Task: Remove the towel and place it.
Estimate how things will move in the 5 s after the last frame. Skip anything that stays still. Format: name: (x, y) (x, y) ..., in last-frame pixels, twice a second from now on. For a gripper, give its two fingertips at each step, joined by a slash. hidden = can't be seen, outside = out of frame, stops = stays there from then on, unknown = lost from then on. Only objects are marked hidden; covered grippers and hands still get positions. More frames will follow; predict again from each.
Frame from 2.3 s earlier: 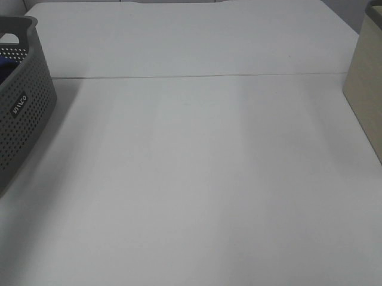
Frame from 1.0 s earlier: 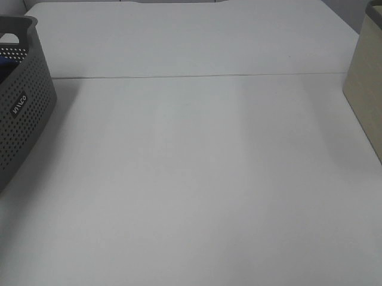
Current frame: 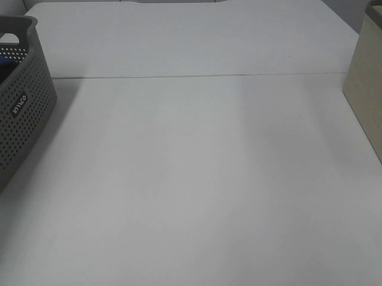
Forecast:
blue towel: (5, 69) (5, 69) (5, 69) (5, 69) (5, 69) (6, 67) (6, 65) (6, 62) (8, 62) (21, 61) (56, 58)

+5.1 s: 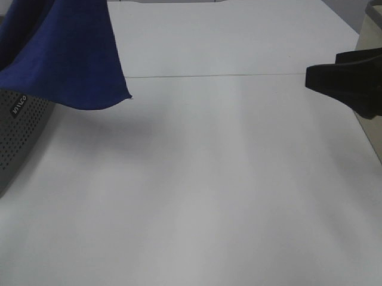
blue towel: (66, 57) (95, 54) (105, 54) (106, 53) (106, 53) (107, 52) (124, 57) (199, 72) (273, 86) (236, 82) (201, 73)
right gripper: (306, 77)/(336, 60) (268, 66)/(290, 52) (220, 65)/(239, 49) (178, 68)/(196, 48) (156, 71)/(173, 49) (152, 76)/(166, 62) (172, 79)/(174, 76) outside outside outside outside

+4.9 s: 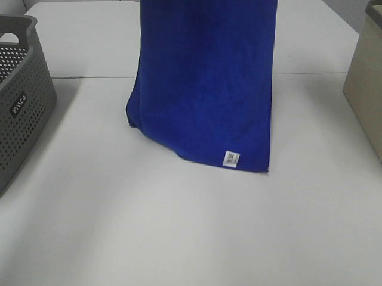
blue towel: (205, 77) (180, 41) (182, 34) (196, 42) (202, 46) (198, 63) (193, 95) (193, 131) (192, 173) (194, 199) (199, 204)
left gripper: outside outside outside (145, 8)/(148, 6) (142, 17)/(145, 15) (114, 47)/(118, 45) (83, 102)/(88, 99) (61, 170)/(68, 167) (51, 245)/(58, 243) (48, 285)/(55, 285) outside
right gripper: outside outside outside (269, 10)/(266, 8) (273, 19)/(269, 17) (287, 51)/(283, 48) (305, 103)/(300, 99) (321, 166)/(315, 162) (339, 241)/(332, 237) (350, 284)/(341, 280) outside

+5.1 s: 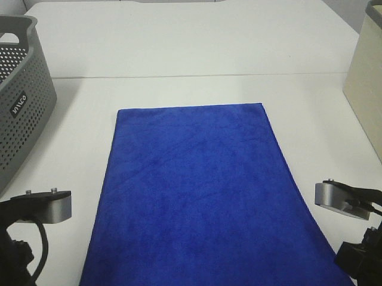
left gripper: outside outside outside outside outside (19, 250)/(67, 263) (40, 210)/(83, 218) (71, 150)/(107, 150) (96, 109)/(126, 103) (107, 121)/(134, 114) (102, 127)/(129, 117)
right gripper: outside outside outside outside outside (352, 189)/(318, 188) (340, 156)/(310, 152) (321, 107)/(297, 99) (304, 79)/(285, 68) (293, 110)/(275, 99) (292, 113)/(275, 103)

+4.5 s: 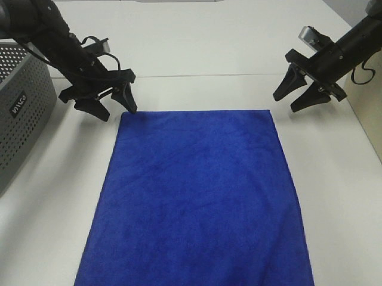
blue towel: (196, 206) (196, 206) (196, 206) (196, 206) (196, 206) (199, 201) (202, 195) (205, 189) (206, 186) stops
left gripper: (107, 121)/(134, 114) (101, 127)/(128, 118) (111, 125)/(135, 114) (113, 123)/(137, 113) (120, 122)/(141, 113) (125, 110)/(140, 103) (128, 97)/(138, 92) (132, 83)/(136, 81) (136, 71)/(139, 68) (140, 64)/(142, 62) (143, 62)/(145, 60)
right gripper: (292, 111)/(275, 100) (292, 113)/(275, 103) (288, 126)/(272, 116) (282, 121)/(266, 111) (266, 119)/(249, 111) (261, 108)/(249, 102) (259, 95)/(252, 91) (257, 82)/(255, 79) (255, 70)/(253, 67) (253, 64)/(251, 61) (251, 63)/(249, 60)

